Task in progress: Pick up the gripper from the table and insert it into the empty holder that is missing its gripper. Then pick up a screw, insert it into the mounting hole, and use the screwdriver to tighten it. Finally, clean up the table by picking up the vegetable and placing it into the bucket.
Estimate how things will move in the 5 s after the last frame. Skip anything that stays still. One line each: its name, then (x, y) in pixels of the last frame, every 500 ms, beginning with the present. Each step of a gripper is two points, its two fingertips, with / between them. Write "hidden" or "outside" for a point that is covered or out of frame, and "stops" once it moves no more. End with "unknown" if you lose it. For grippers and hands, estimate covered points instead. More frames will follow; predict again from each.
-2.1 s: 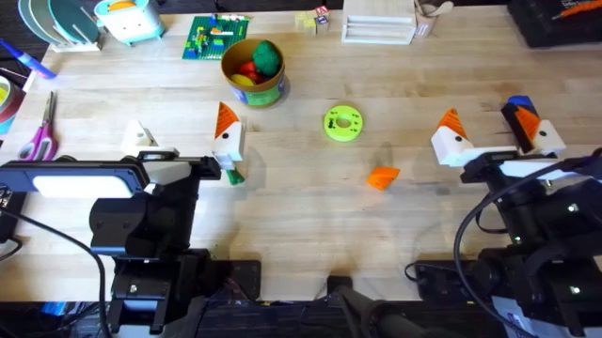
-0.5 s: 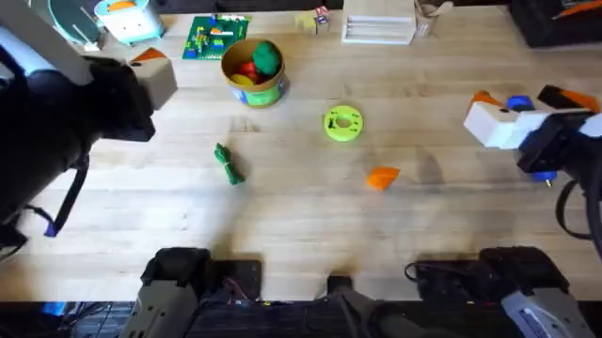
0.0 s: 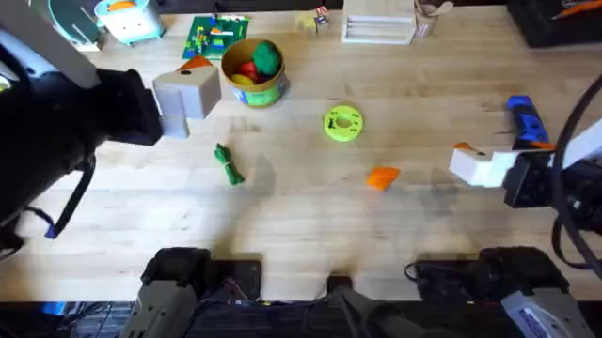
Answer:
left gripper: (120, 75)/(198, 54) (130, 58)/(211, 35) (150, 47)/(267, 77) (189, 94)/(284, 120) (214, 112)/(296, 141) (214, 112)/(296, 141) (214, 112)/(296, 141) (223, 122)/(299, 137) stops
right gripper: (458, 144)/(531, 142) (451, 177)/(510, 173) (451, 177)/(510, 173) (451, 177)/(510, 173) (451, 177)/(510, 173) (451, 177)/(510, 173) (451, 177)/(510, 173) (451, 177)/(510, 173) (451, 177)/(510, 173) (459, 145)/(524, 147) (447, 140)/(509, 133)

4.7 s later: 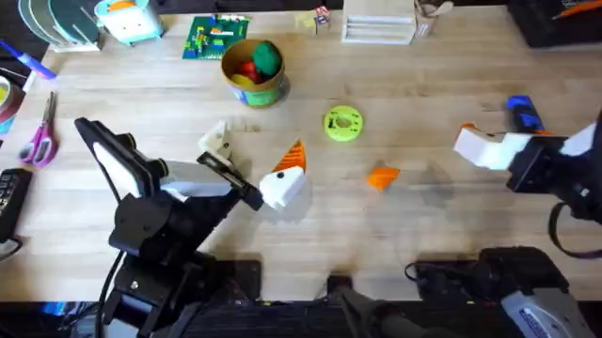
orange gripper fingertip: (382, 177) (382, 177) (382, 177) (382, 177) (382, 177) (381, 179) (387, 150) (373, 114) (311, 116) (281, 140) (271, 144)
left gripper: (224, 120)/(300, 139) (224, 119)/(300, 140) (224, 118)/(301, 142) (224, 118)/(302, 142) (224, 118)/(302, 142) (224, 118)/(302, 142) (224, 118)/(301, 142) (228, 118)/(305, 145) (244, 121)/(316, 161) (249, 125)/(320, 169) (251, 126)/(321, 170)
right gripper: (465, 125)/(534, 131) (436, 150)/(492, 135) (407, 174)/(450, 140) (386, 183)/(415, 148) (379, 186)/(401, 158) (380, 183)/(393, 167) (387, 152)/(393, 143) (371, 115)/(375, 109) (315, 113)/(321, 122) (289, 134)/(295, 143) (280, 136)/(287, 146)

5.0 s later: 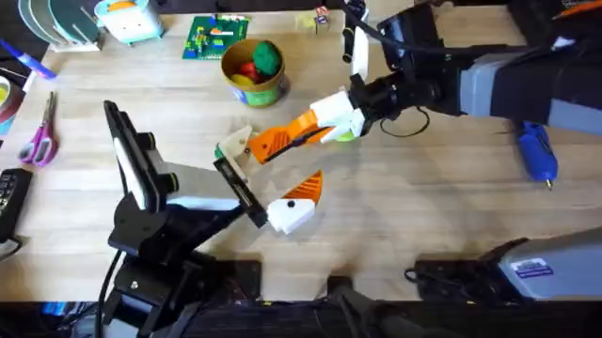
orange gripper fingertip: (271, 144) (266, 143) (263, 144) (256, 146) (256, 144) (259, 141) (267, 136) (259, 140) (251, 143) (246, 141) (245, 132)
left gripper: (251, 126)/(321, 170) (247, 124)/(318, 166) (250, 126)/(320, 168) (249, 126)/(320, 167) (248, 126)/(319, 166) (249, 126)/(319, 166) (252, 127)/(321, 169) (248, 127)/(319, 166) (244, 126)/(316, 161) (240, 124)/(312, 156) (232, 122)/(308, 149)
right gripper: (280, 136)/(287, 146) (276, 133)/(282, 144) (273, 133)/(279, 144) (263, 135)/(270, 146) (261, 133)/(268, 143) (263, 129)/(271, 139) (273, 122)/(279, 132) (265, 124)/(272, 134) (256, 125)/(264, 136) (251, 122)/(259, 132) (250, 115)/(257, 124)

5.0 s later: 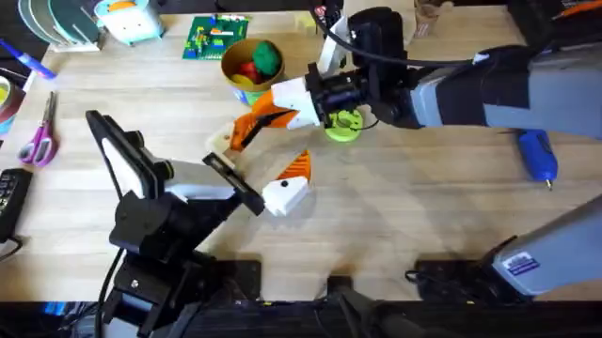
orange gripper fingertip: (245, 132) (246, 135) (246, 138) (247, 140) (253, 143) (265, 148) (273, 150) stops
left gripper: (232, 122)/(308, 149) (246, 122)/(308, 150) (259, 123)/(308, 150) (268, 123)/(309, 150) (277, 128)/(314, 158) (293, 138)/(325, 179) (301, 145)/(330, 193) stops
right gripper: (250, 115)/(257, 124) (245, 117)/(258, 127) (241, 119)/(258, 130) (241, 119)/(260, 132) (255, 115)/(269, 130) (279, 106)/(289, 120) (308, 98)/(317, 109) (328, 110)/(339, 111) (327, 128)/(340, 118) (328, 131)/(338, 120) (329, 129)/(336, 121)

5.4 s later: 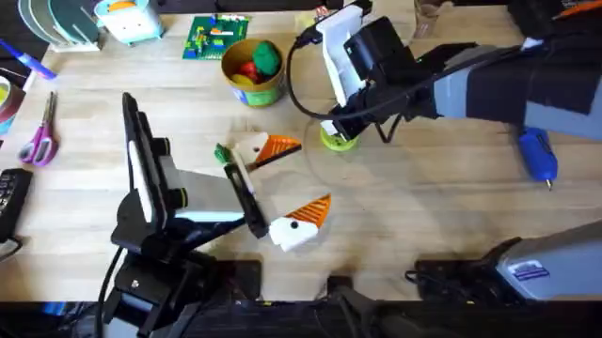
right gripper: (330, 129)/(334, 125) (332, 122)/(336, 118) (335, 99)/(339, 96) (293, 95)/(296, 92) (262, 128)/(265, 125) (258, 137)/(262, 134) (256, 144)/(260, 141) (255, 147)/(259, 144) (255, 151)/(259, 147) (241, 158)/(261, 138) (290, 125)/(322, 88)

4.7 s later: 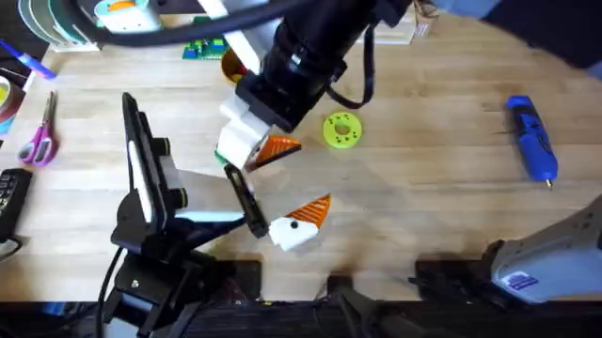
orange gripper fingertip: (273, 150) (273, 150) (284, 168) (286, 171) (284, 168) stops
small black screw: (257, 148) (257, 148) (266, 168) stops
blue electric screwdriver: (532, 140) (532, 140) (532, 140) (532, 140) (532, 140) (532, 140) (532, 140) (533, 140) (536, 137) (538, 124) (589, 69)
left gripper: (301, 145)/(330, 193) (301, 145)/(330, 193) (312, 161)/(319, 173) (313, 163)/(315, 166) (311, 160)/(312, 162) stops
right gripper: (231, 161)/(262, 131) (329, 100)/(361, 60) (380, 126)/(407, 89) (405, 101)/(436, 74) (523, 57)/(581, 55) (554, 94)/(600, 92) (516, 119)/(559, 119) (506, 124)/(544, 124) (511, 121)/(545, 120) (519, 105)/(550, 107) outside

